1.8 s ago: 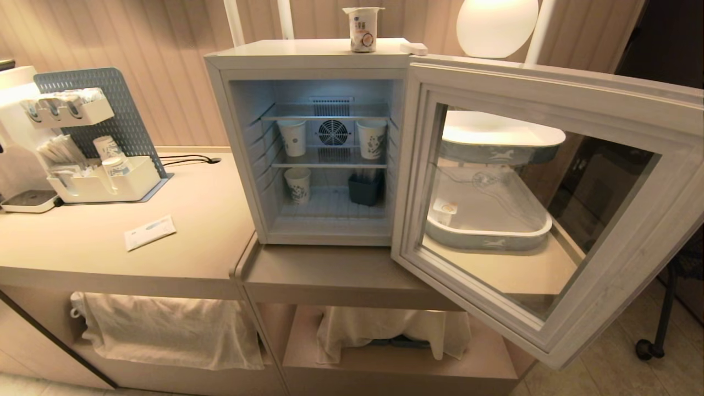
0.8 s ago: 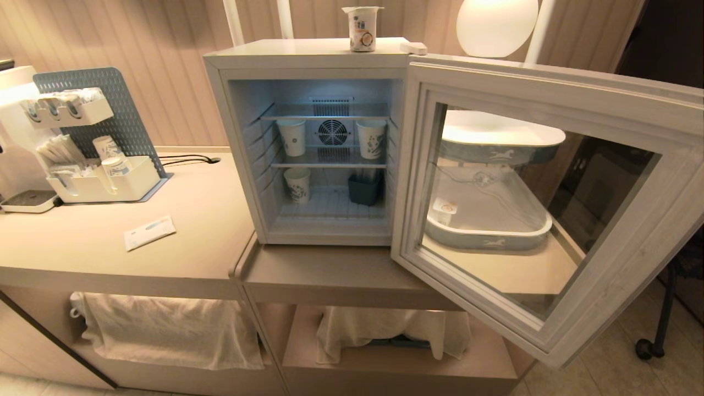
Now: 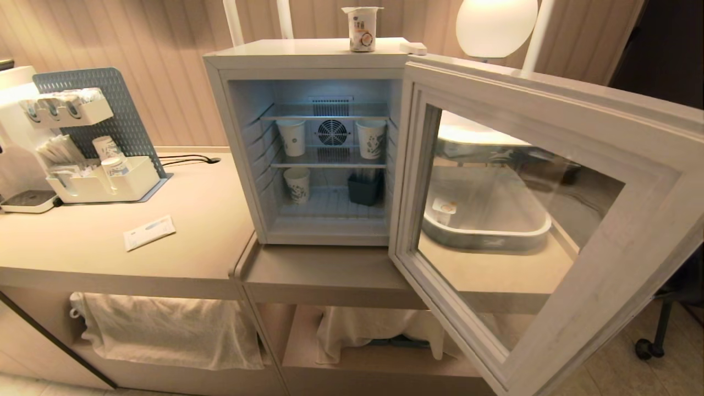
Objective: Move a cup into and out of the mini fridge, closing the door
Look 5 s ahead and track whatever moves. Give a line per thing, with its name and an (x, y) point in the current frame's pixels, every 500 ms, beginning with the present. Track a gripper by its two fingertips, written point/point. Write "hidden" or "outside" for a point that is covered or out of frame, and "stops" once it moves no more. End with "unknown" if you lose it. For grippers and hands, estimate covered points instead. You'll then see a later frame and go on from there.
mini fridge glass door: (520, 207) (487, 216) (449, 221) (373, 193) (309, 167) (316, 160) stops
robot's right gripper: (575, 259)/(575, 259) (521, 269)/(521, 269) (420, 214)/(422, 215) (365, 201)/(366, 200) (338, 197)/(339, 197) (332, 188)/(334, 188) (398, 151)/(400, 151) outside outside outside outside

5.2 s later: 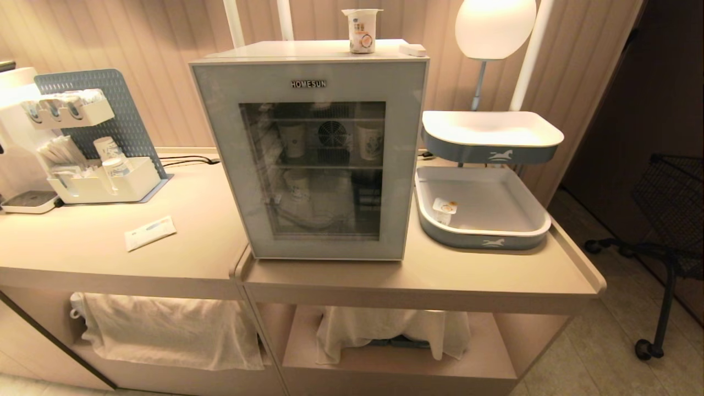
mini fridge glass door: (316, 160) (316, 160) (339, 158) (364, 157) (386, 156) (397, 159) (400, 164) (403, 167) stops

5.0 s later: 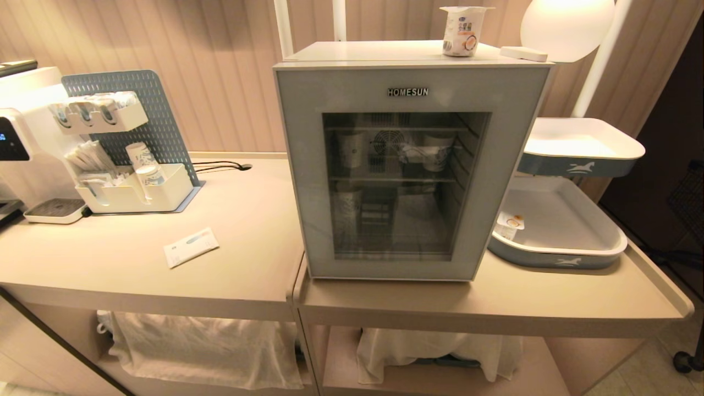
robot's left gripper: outside outside outside outside outside (140, 233)/(142, 233) (211, 222)/(212, 222) (238, 206)/(252, 207) (273, 179)/(288, 185) (285, 187)/(297, 193) (288, 181)/(299, 188)

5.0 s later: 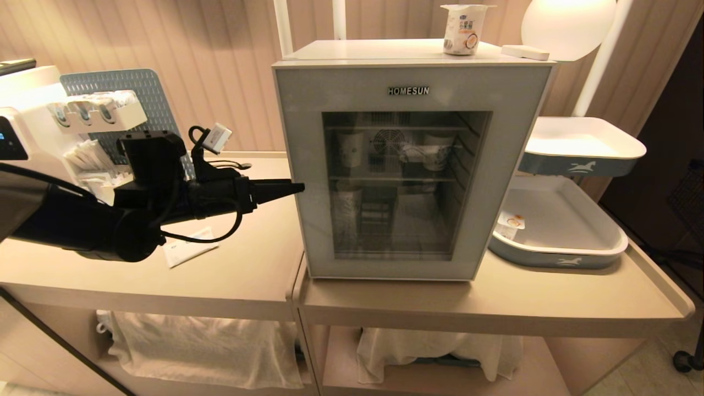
mini fridge glass door: (405, 171) (407, 171) (407, 173) (403, 187) (409, 201) (412, 204) (417, 210) (466, 231) (546, 246) (588, 250) (601, 247)
robot's left gripper: (288, 181)/(299, 188) (307, 186)/(319, 194) (305, 195)/(314, 205) (288, 212)/(285, 235) (232, 212)/(239, 221) (248, 222)/(259, 222) (330, 263)/(331, 264) (377, 296)/(378, 297) (463, 317)/(465, 319) (479, 341)/(481, 342) outside

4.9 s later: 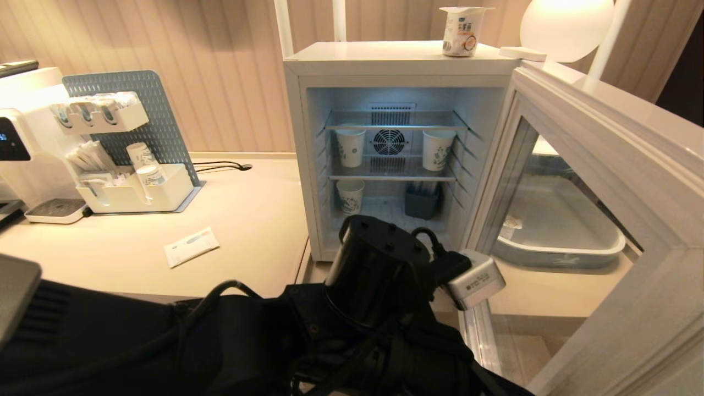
mini fridge glass door: (600, 248) (603, 245) (603, 245) (603, 245) (602, 245) (589, 238) (573, 229) (550, 209) (555, 206) (588, 205) (621, 204)
robot's left gripper: outside outside (307, 252)/(309, 252) outside outside outside stops

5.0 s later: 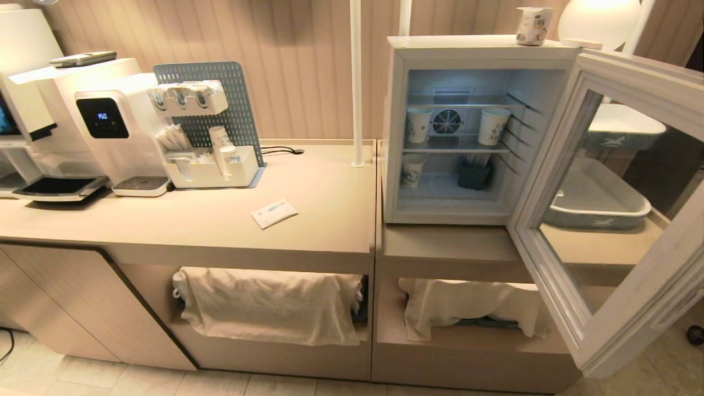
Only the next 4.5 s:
mini fridge glass door: (621, 204) (649, 202) (658, 206) (675, 226) (680, 252) (683, 277) (686, 303) stops
robot's right gripper: outside outside outside outside outside outside outside (579, 326)/(580, 325) outside outside

